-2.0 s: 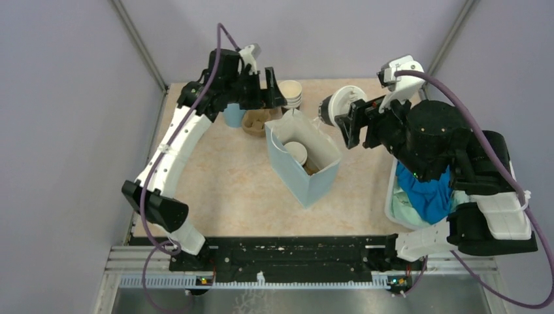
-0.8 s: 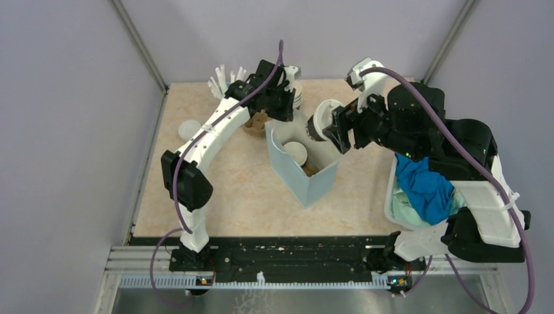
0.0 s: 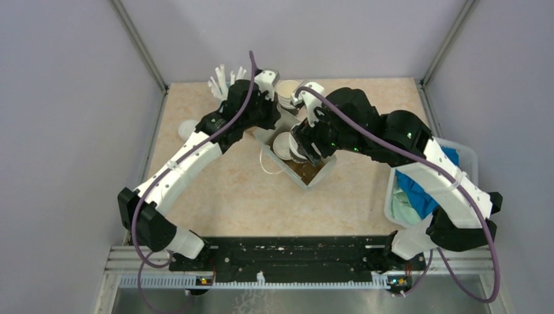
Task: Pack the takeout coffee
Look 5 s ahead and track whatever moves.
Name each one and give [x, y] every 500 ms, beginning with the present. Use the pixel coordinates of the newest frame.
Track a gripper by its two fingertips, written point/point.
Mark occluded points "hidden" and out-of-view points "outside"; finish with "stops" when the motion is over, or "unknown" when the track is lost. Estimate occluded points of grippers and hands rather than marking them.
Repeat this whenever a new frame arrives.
robot's left gripper: [280, 115]/[280, 115] [275, 121]/[275, 121] [271, 124]/[271, 124] [270, 124]/[270, 124] [268, 131]/[268, 131] [266, 135]/[266, 135] stops
robot's right gripper: [302, 148]/[317, 131] [298, 158]/[309, 139] [299, 166]/[305, 147] [303, 172]/[308, 153] [304, 167]/[310, 149] [305, 168]/[312, 151] [307, 170]/[313, 154] [305, 164]/[312, 147] [310, 170]/[315, 152] [313, 172]/[318, 154] [311, 165]/[317, 148]

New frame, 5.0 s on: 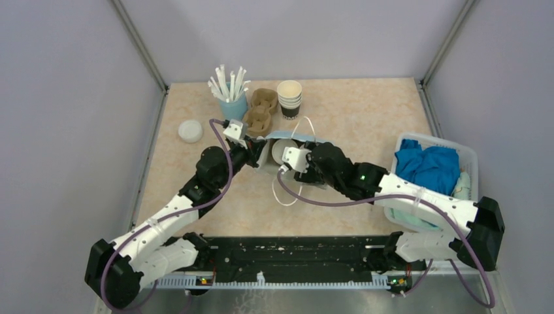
black coffee cup with white lid: hidden hidden hidden hidden hidden hidden hidden hidden [312, 177] [311, 171] [311, 165]
white-lidded coffee cup: [284, 152] [281, 150] [280, 150] [280, 150] [280, 151] [277, 158] [276, 163] [275, 164] [277, 165] [279, 163] [280, 160]
robot's left gripper: [266, 140]/[266, 140] [266, 140]/[266, 140] [266, 142]/[266, 142] [266, 144]/[266, 144] [264, 143]/[264, 143] [262, 144]/[262, 144] [260, 151]/[260, 151] [258, 152]/[258, 152] [259, 149]/[259, 149] [259, 149]/[259, 149] [251, 140]/[273, 140]
robot's right gripper: [311, 165]/[317, 148] [311, 155]/[320, 139] [304, 152]/[313, 136] [305, 152]/[313, 136] [304, 154]/[310, 138] [302, 157]/[306, 141] [303, 168]/[308, 152] [304, 169]/[308, 153] [298, 181]/[306, 156] [298, 176]/[313, 152] [315, 132]/[342, 112]

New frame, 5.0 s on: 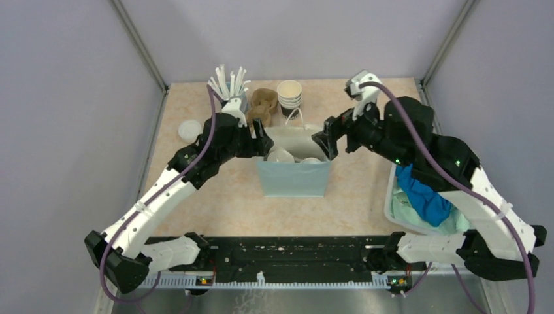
white wrapped straw: [231, 89] hidden hidden hidden [234, 80] [238, 78] [253, 112] [265, 136] [275, 139] [288, 150] [296, 155]
robot's left gripper: [252, 142]/[272, 142] [234, 91]/[260, 87] [236, 88]/[255, 88] [241, 87]/[243, 87] [235, 72]/[235, 72] [215, 61]/[215, 61] [226, 111]/[226, 111] [247, 128]/[247, 128] [266, 122]/[266, 122] [288, 134]/[288, 134] [274, 121]/[291, 128]
robot's right gripper: [313, 135]/[340, 115] [332, 113]/[364, 105] [342, 115]/[372, 108] [339, 117]/[369, 109] [342, 119]/[372, 111] [347, 125]/[377, 116] [358, 126]/[389, 121] [374, 135]/[405, 133] [370, 140]/[401, 138] [368, 143]/[399, 139] [367, 147]/[398, 142]

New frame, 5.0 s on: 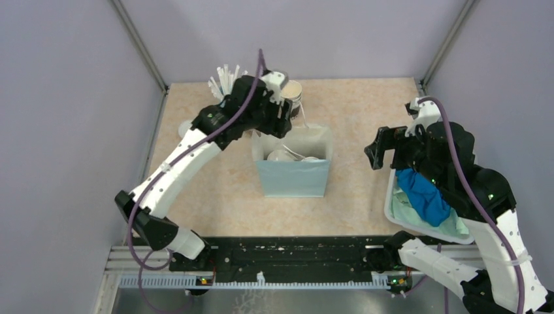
white wrapped straw: [235, 88] [235, 88] hidden hidden hidden hidden hidden hidden [239, 101] [266, 138] [280, 155]
robot's left gripper: [272, 119]/[289, 126] [215, 91]/[236, 89] [230, 94]/[243, 94] [232, 94]/[241, 95] [234, 95]/[242, 96] [235, 96]/[242, 97] [237, 96]/[237, 96] [230, 87]/[230, 87] [209, 91]/[209, 91] [243, 134]/[243, 134] [271, 139]/[271, 139]
robot's right gripper: [367, 147]/[398, 142] [361, 151]/[391, 146] [352, 149]/[381, 143] [349, 147]/[378, 141] [349, 147]/[377, 141] [351, 147]/[379, 141] [350, 147]/[379, 141] [351, 146]/[380, 141] [356, 150]/[385, 145] [359, 157]/[388, 154] [360, 160]/[388, 157]

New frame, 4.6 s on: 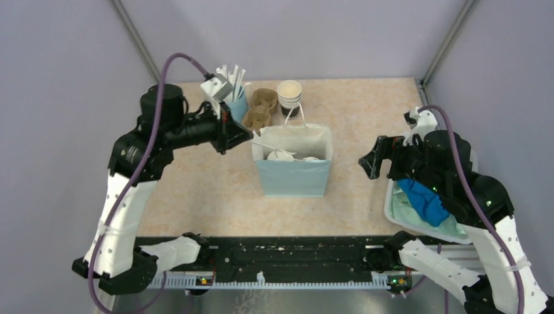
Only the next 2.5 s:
black coffee cup with white lid: [311, 165] [312, 171] [313, 177] [315, 173] stops
white-lidded coffee cup: [280, 160] [281, 164] [282, 168] stops
white wrapped straw: [296, 155] [296, 164] [296, 173] [299, 168] stops
white wrapped straw: [273, 147] [283, 157] [293, 167] [294, 161] [286, 166] [286, 167]
robot's left gripper: [253, 134]/[253, 134] [275, 141]/[275, 141] [288, 150]/[288, 150] [288, 146]/[288, 146] [280, 139]/[292, 150] [227, 104]/[252, 117]
robot's right gripper: [361, 158]/[389, 155] [359, 160]/[387, 157] [355, 160]/[382, 156] [353, 160]/[380, 155] [353, 159]/[380, 154] [374, 145]/[402, 138]

